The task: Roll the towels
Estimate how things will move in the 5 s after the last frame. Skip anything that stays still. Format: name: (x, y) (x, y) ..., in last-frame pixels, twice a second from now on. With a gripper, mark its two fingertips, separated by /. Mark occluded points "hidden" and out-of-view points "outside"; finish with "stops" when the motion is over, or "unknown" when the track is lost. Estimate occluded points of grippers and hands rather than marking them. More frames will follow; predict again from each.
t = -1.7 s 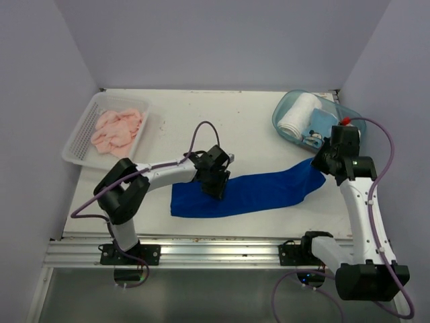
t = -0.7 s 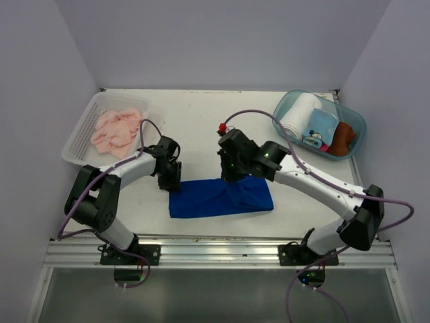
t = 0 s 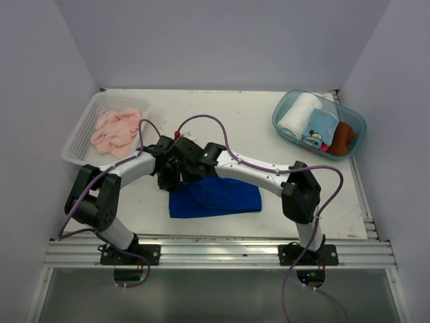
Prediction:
robot's left gripper: (173, 191)/(180, 190) (173, 191)/(180, 190) (173, 191)/(180, 190) (170, 188)/(176, 187) (169, 170)/(179, 169) (167, 187)/(179, 186) (169, 192)/(175, 191) (174, 190)/(174, 190) (174, 182)/(174, 182) (172, 181)/(172, 181) (167, 196)/(167, 196)
robot's right gripper: (188, 179)/(188, 179) (184, 183)/(184, 183) (181, 186)/(181, 186) (174, 187)/(183, 184) (225, 177)/(232, 177) (240, 178)/(247, 179) (242, 178)/(249, 179) (249, 178)/(262, 181) (250, 190)/(255, 191) (252, 189)/(252, 189) (250, 186)/(258, 188)

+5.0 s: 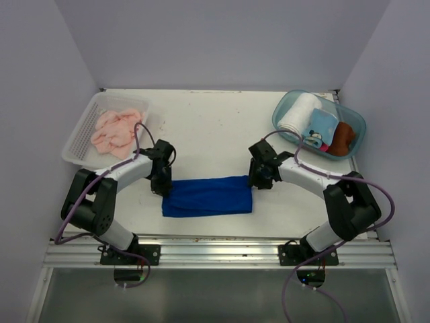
blue towel: (208, 196) (206, 196) (205, 196) (207, 196) (215, 194) (219, 192) (217, 187) (215, 182) (215, 181) (214, 179) (213, 176)
robot's left gripper: (167, 196)/(167, 196) (161, 185)/(169, 184) (171, 193)/(177, 192) (171, 200)/(176, 200) (196, 162)/(202, 163) (195, 168)/(199, 168) (197, 163)/(202, 164) (197, 148)/(204, 149) (194, 151)/(200, 151) (198, 164)/(203, 164) (197, 157)/(203, 157)
robot's right gripper: (250, 186)/(258, 187) (245, 183)/(249, 183) (239, 182)/(240, 182) (244, 186)/(244, 186) (250, 212)/(250, 212) (242, 203)/(242, 203) (238, 208)/(238, 208) (226, 196)/(227, 196) (228, 175)/(229, 175) (228, 167)/(228, 167) (231, 163)/(233, 163)

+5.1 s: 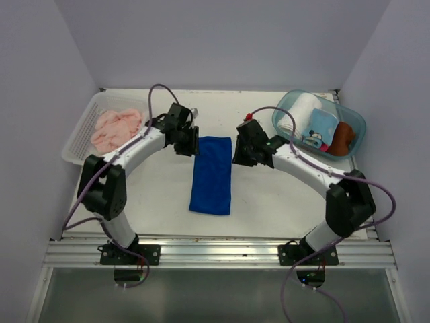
blue towel: (212, 176) (212, 176) (212, 176) (212, 176) (212, 176) (212, 176) (212, 173) (212, 167) stops
robot's left gripper: (192, 155)/(199, 155) (195, 200)/(199, 200) (192, 212)/(195, 211) (185, 207)/(194, 207) (182, 210)/(192, 209) (189, 210)/(190, 210) (192, 202)/(192, 202) (192, 184)/(192, 184) (188, 180)/(196, 178) (190, 172)/(194, 171) (193, 172)/(197, 171)
robot's right gripper: (233, 162)/(238, 163) (225, 206)/(225, 206) (226, 210)/(226, 210) (228, 213)/(236, 212) (224, 217)/(232, 215) (225, 215)/(227, 214) (226, 208)/(226, 208) (225, 184)/(225, 184) (226, 178)/(226, 178) (228, 180)/(228, 180) (224, 174)/(227, 174)

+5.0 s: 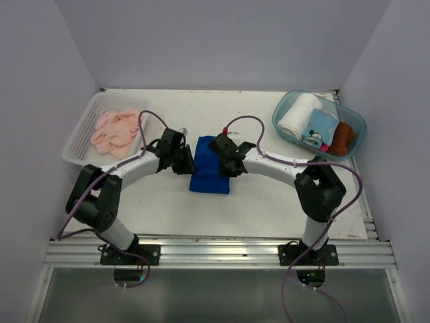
blue towel: (212, 165) (212, 164) (212, 164) (212, 164) (211, 164) (212, 165) (216, 171) (220, 177) (223, 178) (224, 178) (219, 180)
robot's left gripper: (194, 172)/(197, 171) (196, 169)/(199, 169) (196, 164)/(198, 163) (200, 173)/(200, 172) (198, 174)/(199, 174) (198, 176)/(199, 176) (203, 171)/(205, 171) (196, 157)/(202, 156) (184, 166)/(191, 164) (178, 170)/(187, 167) (176, 184)/(193, 179)
robot's right gripper: (224, 174)/(227, 174) (225, 172)/(227, 172) (226, 173)/(228, 173) (224, 179)/(224, 179) (223, 175)/(224, 175) (222, 178)/(222, 178) (215, 194)/(217, 194) (203, 190)/(214, 186) (194, 197)/(205, 191) (204, 196)/(206, 195) (200, 196)/(200, 196)

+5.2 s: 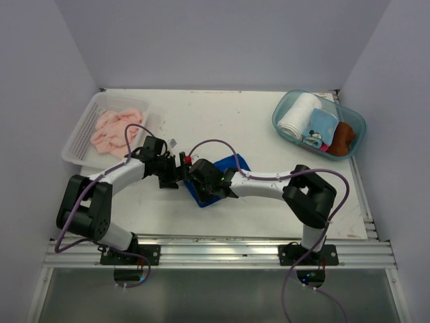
blue towel: (216, 180) (216, 180) (219, 180) (221, 179) (222, 173) (218, 181) (214, 187) (213, 188) (214, 188) stops
robot's left gripper: (179, 186)/(195, 181) (192, 185)/(194, 185) (193, 186)/(194, 186) (192, 185)/(192, 185) (183, 180)/(193, 175) (186, 180)/(196, 174) (180, 185)/(194, 178) (181, 183)/(195, 177) (189, 182)/(201, 177) (196, 181)/(207, 176) (196, 181)/(207, 177)
robot's right gripper: (199, 197)/(199, 197) (198, 197)/(199, 197) (194, 195)/(205, 188) (198, 196)/(198, 196) (204, 186)/(204, 186) (195, 190)/(196, 190) (192, 194)/(192, 194) (196, 198)/(196, 198) (197, 197)/(197, 197) (202, 192)/(206, 194) (188, 194)/(197, 189)

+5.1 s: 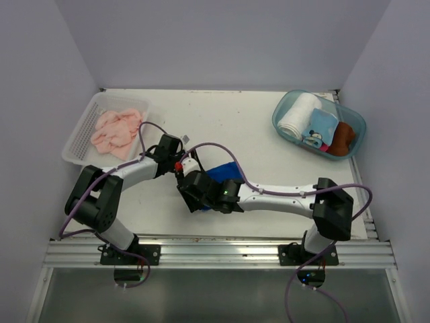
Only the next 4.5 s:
robot's left gripper: (197, 181)/(207, 177) (197, 181)/(208, 177) (197, 181)/(208, 176) (190, 177)/(203, 172) (181, 181)/(198, 175) (186, 191)/(200, 185) (192, 188)/(198, 186) (191, 188)/(196, 185) (190, 188)/(196, 186) (185, 189)/(199, 182)
robot's right gripper: (188, 201)/(196, 194) (198, 201)/(206, 194) (202, 201)/(210, 195) (204, 198)/(205, 198) (206, 199)/(207, 199) (202, 204)/(203, 204) (201, 202)/(209, 200) (189, 198)/(202, 188) (197, 204)/(206, 194) (203, 201)/(204, 199)

